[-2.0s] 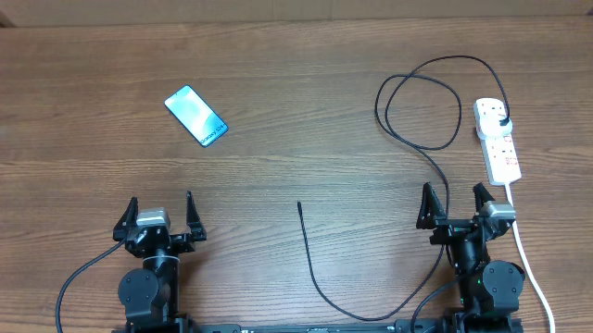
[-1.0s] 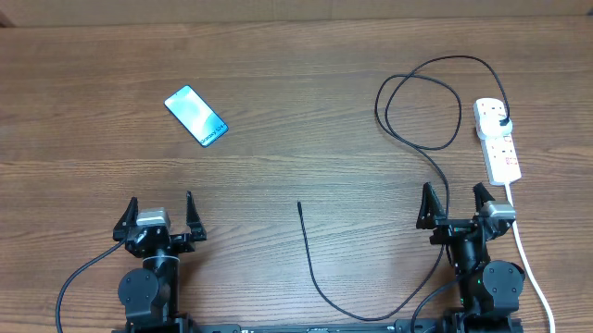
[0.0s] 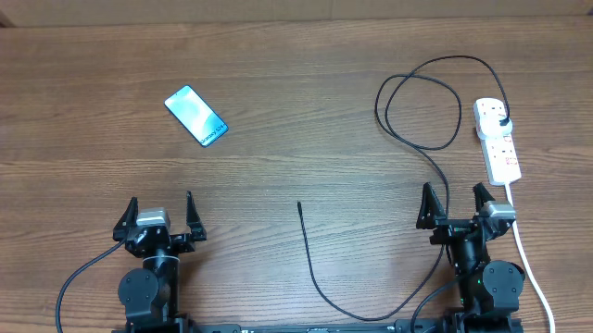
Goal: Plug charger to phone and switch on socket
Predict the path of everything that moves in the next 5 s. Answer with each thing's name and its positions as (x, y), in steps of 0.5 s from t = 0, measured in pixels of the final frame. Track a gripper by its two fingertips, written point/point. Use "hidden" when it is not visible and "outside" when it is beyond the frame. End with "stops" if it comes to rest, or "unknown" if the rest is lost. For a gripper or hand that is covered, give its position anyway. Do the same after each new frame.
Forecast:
robot's left gripper: (137, 200)/(188, 194) (137, 200)/(189, 194) (137, 200)/(188, 194) (137, 200)/(188, 194) (138, 200)/(189, 194) (136, 204)/(188, 198) (120, 176)/(176, 170) (140, 144)/(190, 140) (151, 153)/(195, 138) (139, 104)/(185, 84) (147, 108)/(190, 81)

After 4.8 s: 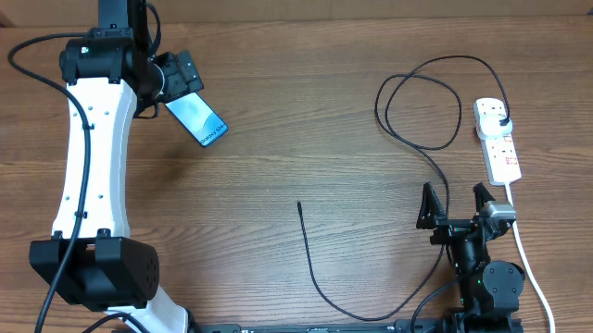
robot's left gripper: (147, 103)/(193, 82) (150, 109)/(189, 79) (172, 115)/(207, 89) (179, 122)/(211, 96) (175, 122)/(207, 97) (174, 125)/(203, 98) (178, 119)/(206, 92) (181, 119)/(209, 90) (180, 122)/(207, 93) (180, 123)/(207, 95) (181, 127)/(208, 99)

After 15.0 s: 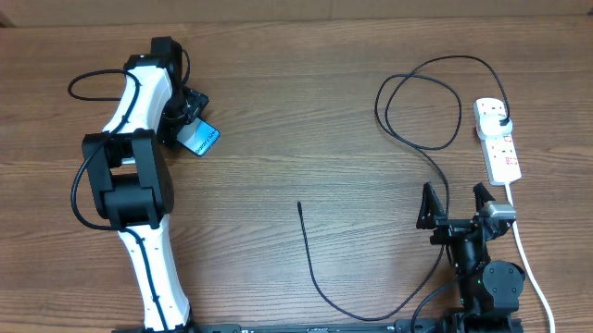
blue-screen smartphone: (186, 128) (186, 129) (186, 129) (185, 129) (185, 129) (185, 129) (187, 120) (202, 104) (224, 89) (253, 92) (275, 96)
robot's left gripper: (173, 148)/(195, 117) (174, 145)/(193, 118) (175, 144)/(192, 120) (175, 144)/(192, 120) (175, 143)/(191, 121) (173, 143)/(191, 120) (175, 132)/(193, 109) (182, 108)/(201, 86) (220, 99)/(239, 76) (251, 99)/(269, 75) (274, 109)/(291, 83)

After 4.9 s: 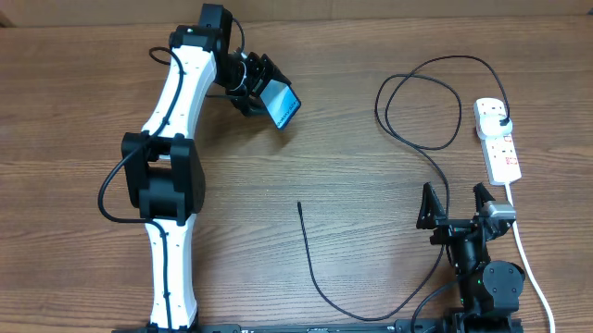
blue-screen smartphone: (272, 96) (284, 97) (290, 97) (294, 97) stops
robot's left gripper: (270, 108)/(288, 83) (284, 109)/(299, 81) (292, 114)/(303, 82) (298, 109)/(307, 76) stops

